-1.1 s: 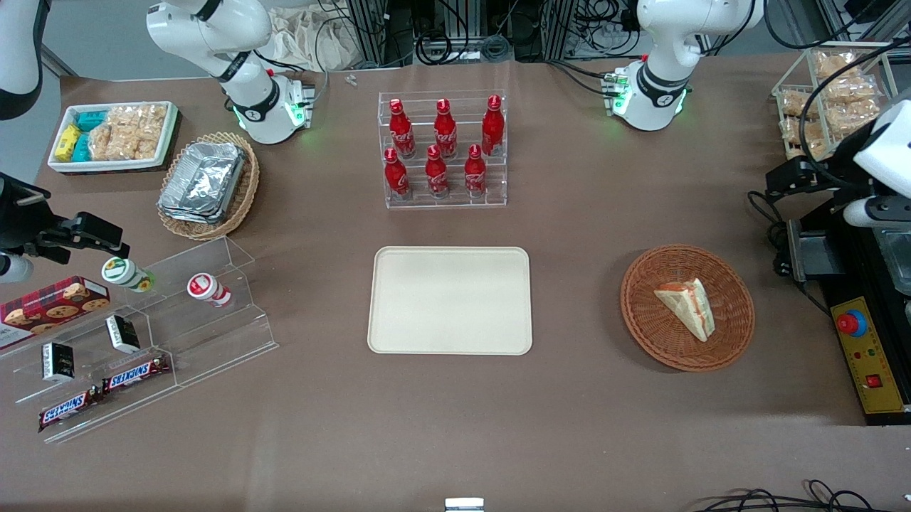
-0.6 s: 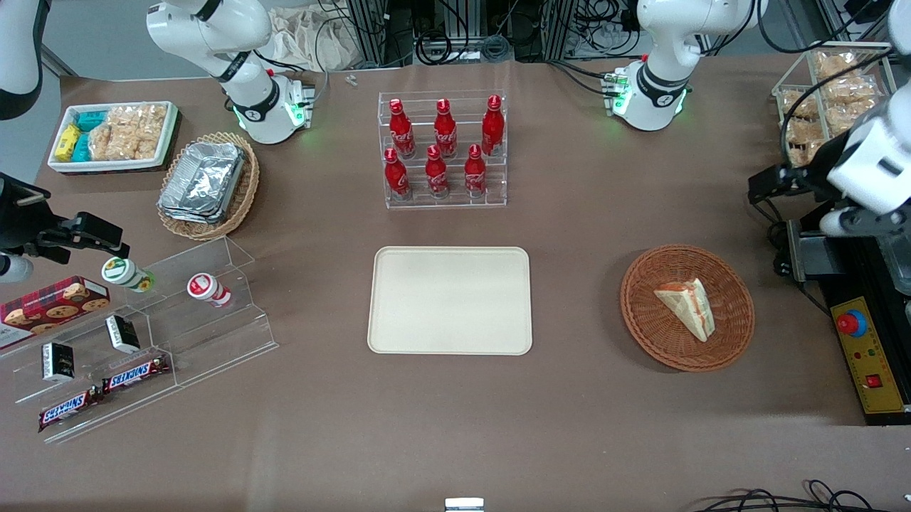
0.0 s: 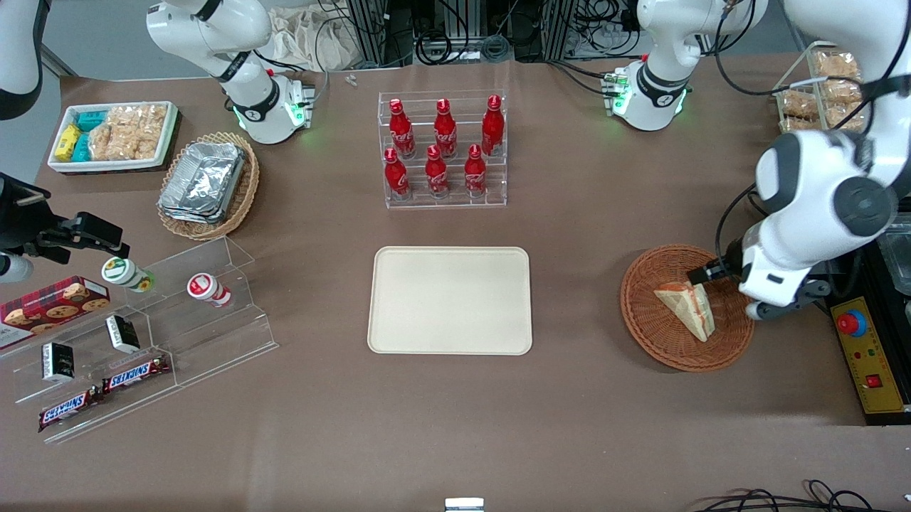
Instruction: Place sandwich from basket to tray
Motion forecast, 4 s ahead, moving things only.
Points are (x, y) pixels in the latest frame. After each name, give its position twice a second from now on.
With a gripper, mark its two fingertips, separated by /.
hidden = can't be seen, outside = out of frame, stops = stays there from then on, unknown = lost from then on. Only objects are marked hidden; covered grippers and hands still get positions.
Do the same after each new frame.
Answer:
triangular wrapped sandwich: (688, 307) (688, 307) (692, 303) (632, 286) (540, 287) (518, 300) stops
gripper: (699, 282)/(740, 265) (684, 307)/(718, 287) (694, 301)/(707, 293) (633, 266)/(641, 264) (525, 277)/(532, 277) (518, 287)/(528, 289) (507, 297)/(546, 298) (594, 274)/(647, 267) (717, 231)/(777, 226)

